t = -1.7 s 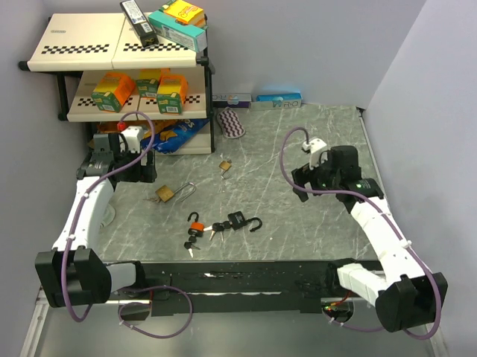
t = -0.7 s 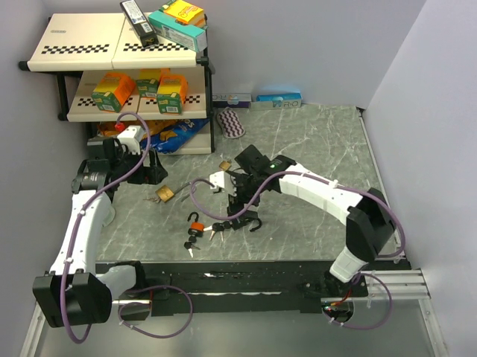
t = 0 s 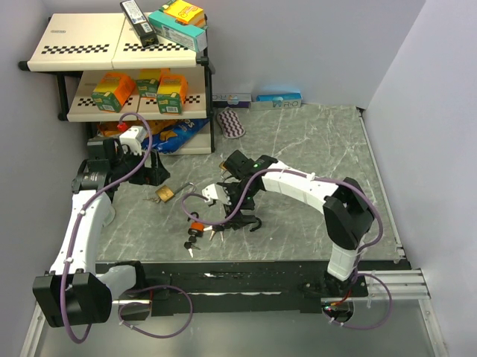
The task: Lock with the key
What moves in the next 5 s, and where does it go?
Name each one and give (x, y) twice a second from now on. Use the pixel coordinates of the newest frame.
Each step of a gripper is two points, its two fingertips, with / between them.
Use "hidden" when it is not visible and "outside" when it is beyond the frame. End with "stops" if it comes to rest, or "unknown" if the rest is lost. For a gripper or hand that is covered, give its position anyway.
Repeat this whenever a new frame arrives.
black padlock: (243, 221) (243, 221) (244, 214) (247, 195) (250, 177) (251, 163) (258, 159) (264, 160) (262, 165) (258, 170) (255, 172)
black padlock's key bunch: (218, 229) (218, 229) (221, 219) (228, 193) (236, 167) (243, 148) hidden hidden hidden hidden hidden
robot's left gripper: (147, 170)/(169, 174) (147, 171)/(169, 174) (147, 171)/(169, 170) (148, 165)/(169, 167) (157, 164)/(175, 166) (188, 166)/(202, 173) (222, 166)/(239, 185) (237, 174)/(238, 194) (242, 164)/(243, 177) (245, 169)/(245, 177) (245, 174)/(245, 176)
robot's right gripper: (240, 226)/(234, 204) (237, 231)/(229, 209) (239, 234)/(231, 215) (237, 230)/(232, 216) (235, 194)/(238, 181) (243, 149)/(250, 147) (254, 149)/(262, 158) (264, 151)/(274, 164) (259, 158)/(269, 171) (252, 162)/(263, 174) (248, 164)/(259, 175)

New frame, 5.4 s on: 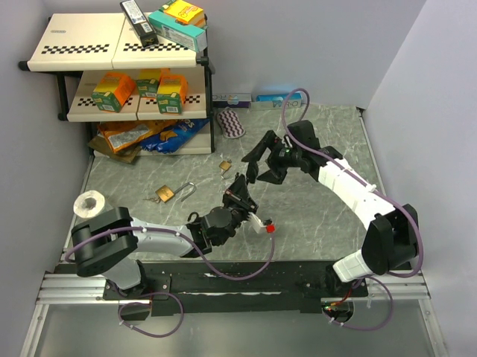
black padlock: (252, 173) (256, 164) (243, 157) (251, 177) (255, 188) (256, 191) (255, 194) (253, 198) stops
black padlock's key bunch: (255, 167) (259, 161) (252, 161) (269, 182) (273, 196) (270, 201) (272, 205) (278, 208) (274, 209) stops
robot's left gripper: (244, 176)/(244, 176) (246, 166)/(246, 167) (232, 160)/(233, 161) (240, 175)/(241, 176) (246, 187)/(246, 188) (247, 188)/(248, 190) (248, 187)/(249, 193) (231, 176)/(236, 198) (237, 187)/(240, 203) (243, 201)/(243, 207) (241, 205)/(241, 206)
robot's right gripper: (243, 161)/(257, 177) (266, 144)/(278, 158) (298, 139)/(303, 138) (274, 190)/(275, 164) (262, 209)/(259, 184) (256, 206)/(254, 188) (255, 204)/(254, 193) (257, 207)/(256, 197) stops

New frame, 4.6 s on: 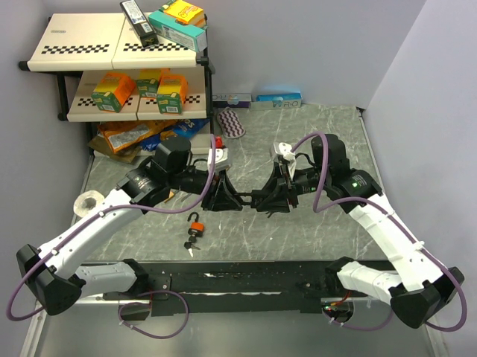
black padlock: (254, 199) (254, 202) (254, 204) (256, 205) (258, 207) (253, 203) (246, 198) (240, 194) (244, 199) (244, 200) (237, 198)
black padlock's key bunch: (273, 210) (274, 212) (276, 214) (280, 216) (285, 218) (276, 212) (266, 205) (257, 199) (262, 204) (263, 205) (276, 187)
robot's left gripper: (243, 202)/(243, 207) (242, 206)/(242, 207) (245, 212)/(246, 213) (250, 214)/(250, 215) (254, 216)/(254, 217) (253, 218)/(253, 219) (234, 193)/(234, 194) (231, 201)/(231, 202) (234, 205)/(234, 206) (235, 206)/(235, 207) (226, 204)/(226, 205)
robot's right gripper: (256, 208)/(255, 199) (255, 209)/(254, 200) (254, 213)/(253, 205) (252, 216)/(251, 208) (252, 217)/(251, 210) (253, 221)/(251, 214) (261, 204)/(261, 183) (264, 203)/(263, 183) (258, 200)/(258, 196) (259, 200)/(259, 200) (275, 192)/(275, 192)

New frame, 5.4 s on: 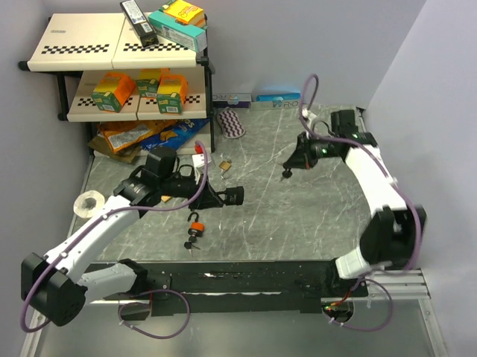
black padlock: (232, 196) (232, 196) (232, 196) (236, 202) (240, 208) (245, 210) (247, 212) (250, 209) (265, 197) (294, 185) (301, 186)
black padlock's key bunch: (286, 173) (287, 170) (288, 167) (316, 183) (323, 188) (323, 188) (323, 188) (323, 188) hidden (323, 188) (326, 187)
robot's left gripper: (222, 202)/(223, 203) (222, 201)/(223, 202) (224, 203)/(224, 204) (228, 208)/(228, 209) (230, 214)/(230, 214) (236, 218)/(236, 218) (239, 217)/(239, 217) (239, 214)/(239, 214) (216, 196)/(225, 198) (204, 187)/(216, 189) (203, 187)/(216, 188)
robot's right gripper: (285, 165)/(285, 165) (280, 147)/(280, 147) (292, 161)/(292, 161) (323, 181)/(324, 181) (310, 170)/(326, 167) (262, 211)/(269, 187) (248, 226)/(250, 200) (246, 217)/(248, 200) (267, 202)/(275, 189) (293, 193)/(306, 192) (310, 190)/(323, 193)

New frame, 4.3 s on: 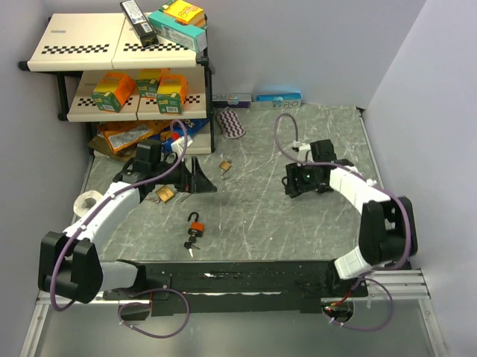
black padlock: (292, 184) (299, 186) (306, 187) stops
orange padlock: (196, 225) (196, 225) (196, 225) (196, 225) (196, 225) (196, 225) (196, 225) (196, 225) (196, 225) (198, 220) (216, 181)
orange padlock's key bunch: (191, 245) (191, 245) (191, 245) (191, 245) (191, 245) (191, 245) (191, 245) (191, 245) (191, 245) (193, 241) (214, 196)
robot's left gripper: (204, 187)/(216, 189) (204, 187)/(216, 189) (203, 186)/(216, 188) (201, 184)/(215, 187) (194, 179)/(211, 183) (184, 150)/(202, 165) (214, 168)/(229, 182) (198, 202)/(205, 221) (193, 217)/(208, 228) (191, 225)/(207, 233) (206, 208)/(214, 210)
robot's right gripper: (286, 193)/(299, 189) (305, 192)/(318, 194) (303, 190)/(317, 192) (302, 190)/(317, 193) (297, 183)/(318, 186) (290, 156)/(311, 154) (302, 134)/(321, 134) (292, 154)/(306, 153) (291, 156)/(305, 157) stops

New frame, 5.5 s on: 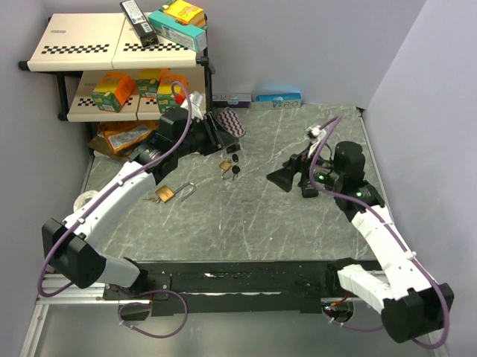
orange padlock: (232, 145) (237, 147) (240, 147) (245, 146) (256, 148) (249, 185) (244, 209) (245, 211) (245, 216) (247, 215) (249, 213)
orange padlock's key bunch: (236, 166) (241, 167) (246, 166) (255, 163) (270, 165) (266, 197) (266, 218) (269, 220) (266, 221) (264, 222) (268, 217)
robot's left gripper: (229, 142)/(237, 139) (236, 145)/(243, 140) (239, 146)/(245, 140) (240, 142)/(246, 136) (212, 147)/(227, 139) (210, 178)/(212, 202) (234, 206)/(232, 221) (234, 210)/(233, 217) (233, 217)/(233, 217) (234, 218)/(234, 218) (237, 215)/(237, 215)
robot's right gripper: (268, 175)/(282, 164) (242, 160)/(261, 149) (239, 152)/(254, 144) (242, 147)/(247, 144) (259, 153)/(264, 151) (259, 195)/(260, 190) (254, 213)/(254, 207) (254, 214)/(254, 209) (253, 213)/(256, 195) (260, 214)/(261, 192) (257, 227)/(255, 207)

